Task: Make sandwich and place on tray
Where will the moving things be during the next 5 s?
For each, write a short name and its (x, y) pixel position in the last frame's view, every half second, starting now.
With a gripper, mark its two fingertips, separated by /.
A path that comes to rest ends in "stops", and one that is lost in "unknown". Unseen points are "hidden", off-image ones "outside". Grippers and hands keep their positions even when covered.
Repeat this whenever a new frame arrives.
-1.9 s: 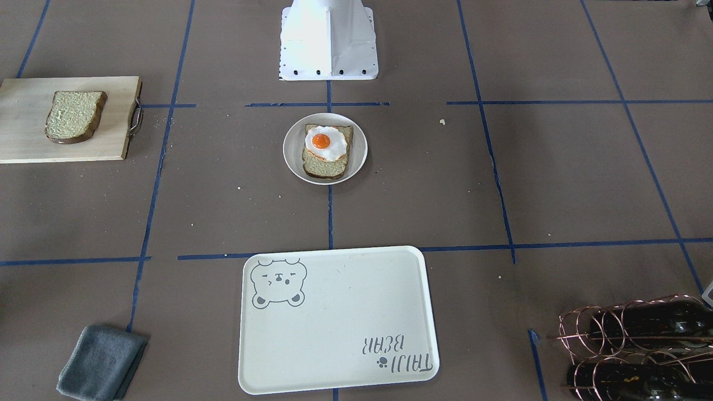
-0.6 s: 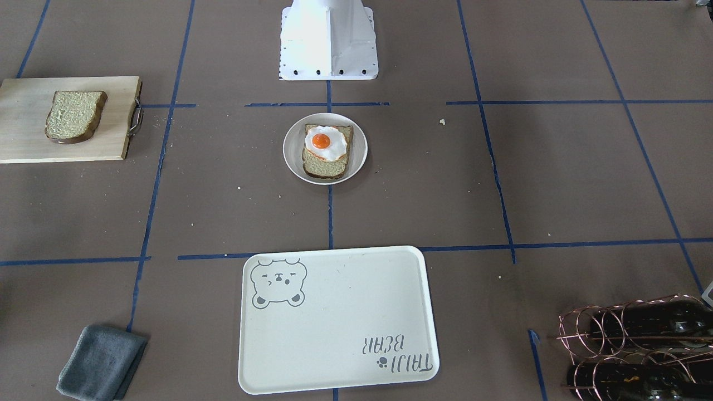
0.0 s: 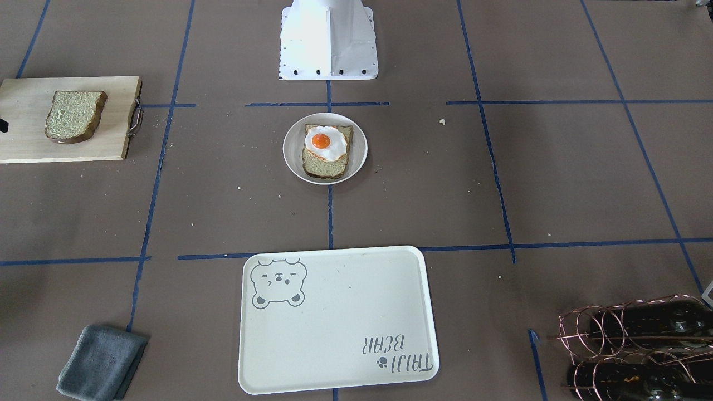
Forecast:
bread slice: (76, 117) (76, 117) (76, 117) (76, 117) (76, 117) (76, 116) (78, 115) (85, 111) (128, 114) (179, 118) (233, 123)
robot's right gripper: (5, 130)/outside (45, 113)/(5, 120) (58, 114)/(21, 120) (60, 119)/(29, 125) (63, 121)/(40, 125) (58, 123)/(50, 124) (56, 122)/(54, 122) (61, 115)/(59, 116) (67, 106)/(65, 106) (119, 121)/(118, 122) (227, 127)/(225, 127)

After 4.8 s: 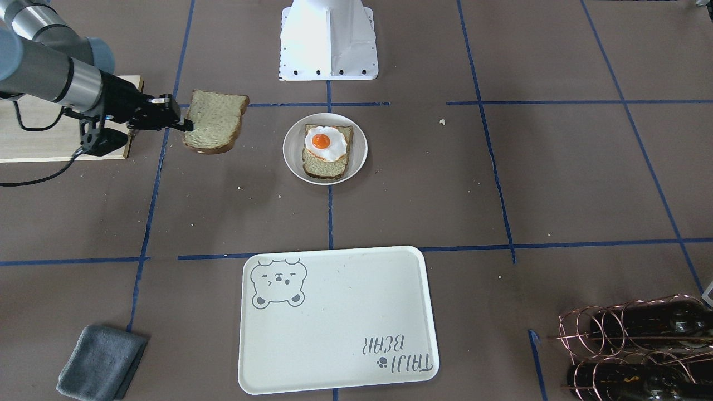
bread slice: (215, 121) (271, 127) (324, 132) (324, 136) (325, 138) stops
robot's left gripper: outside outside outside outside outside outside outside (695, 146)/(661, 131) (565, 156)/(532, 143) (440, 149)/(411, 143) (386, 146)/(366, 143)
robot's right gripper: (192, 128)/(191, 128) (284, 126)/(282, 127) (302, 138)/(301, 138) (302, 140)/(300, 140) (302, 143)/(300, 143) (302, 147)/(300, 147) (310, 145)/(294, 148) (303, 143)/(279, 149) (242, 161)/(208, 166) (215, 168)/(181, 173) (214, 167)/(179, 173)

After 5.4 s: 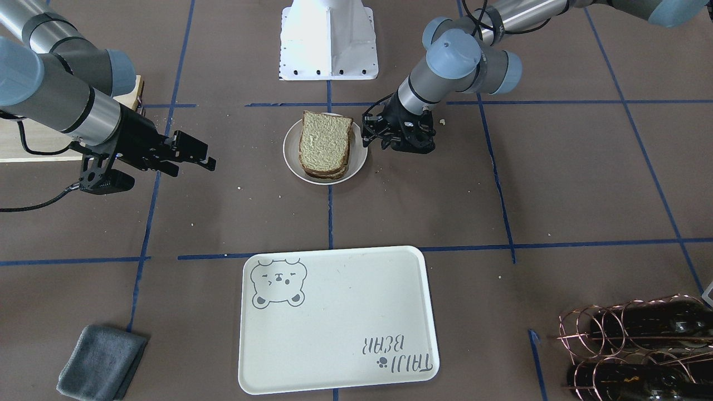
bread slice: (325, 143) (325, 143) (325, 143) (324, 150) (323, 180) (322, 209) (323, 241) (325, 273) (328, 304) stops
round white plate: (325, 148) (325, 148) (325, 148) (324, 155) (323, 184) (322, 213) (324, 244) (326, 275) (329, 307) stops
bread slice: (326, 151) (326, 151) (326, 151) (325, 158) (324, 187) (323, 215) hidden hidden hidden hidden hidden
robot's left gripper: (375, 144)/(360, 142) (366, 146)/(355, 145) (363, 149)/(356, 148) (358, 149)/(357, 148) (354, 157)/(352, 157) (358, 203)/(357, 204) (362, 259)/(361, 260) (364, 269)/(363, 270) (360, 270)/(358, 272) (365, 263)/(355, 271) (414, 232)/(403, 237)
robot's right gripper: (213, 167)/(179, 173) (211, 168)/(177, 173) (209, 167)/(175, 172) (208, 167)/(175, 172) (206, 166)/(173, 172) (197, 164)/(164, 169) (196, 160)/(163, 166) (195, 159)/(162, 165) (195, 159)/(161, 165) (194, 160)/(161, 165) (173, 169)/(140, 174)

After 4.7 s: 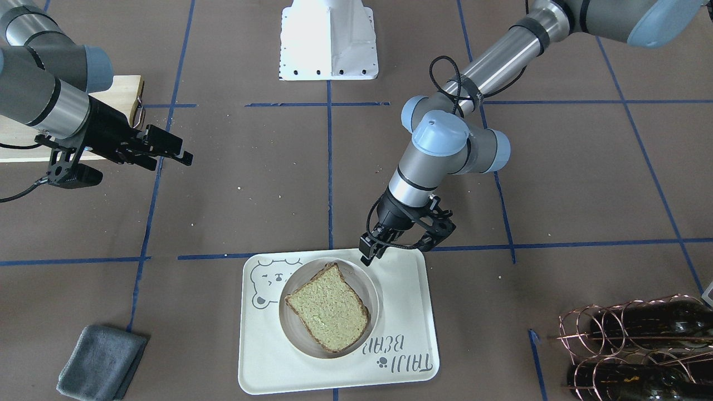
robot's left gripper: (377, 254)/(366, 261) (456, 215)/(444, 217) (616, 191)/(600, 189) outside outside outside outside outside outside stops
robot's right gripper: (191, 162)/(158, 167) (149, 176)/(115, 182) (44, 201)/(1, 211) outside outside outside outside outside outside outside outside

